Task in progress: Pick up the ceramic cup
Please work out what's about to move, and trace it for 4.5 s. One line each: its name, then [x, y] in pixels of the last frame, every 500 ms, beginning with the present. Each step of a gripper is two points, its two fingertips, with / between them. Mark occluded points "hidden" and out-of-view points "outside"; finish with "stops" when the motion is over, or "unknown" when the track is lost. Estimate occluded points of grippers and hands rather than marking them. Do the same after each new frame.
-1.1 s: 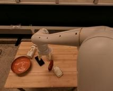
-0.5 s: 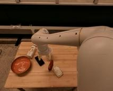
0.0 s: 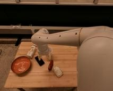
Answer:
translucent plastic cup: [48, 52] [48, 52] [48, 52] [48, 52] [48, 52] [48, 52] [48, 52] [48, 52] [49, 52] [49, 48]
robot's right gripper: [39, 61]/[50, 59] [39, 61]/[50, 59] [39, 61]/[50, 59] [39, 61]/[50, 59] [45, 57]/[55, 57] [49, 52]/[58, 52] [48, 51]/[57, 51] [49, 53]/[55, 53] [51, 51]/[52, 51] [52, 48]/[53, 48]

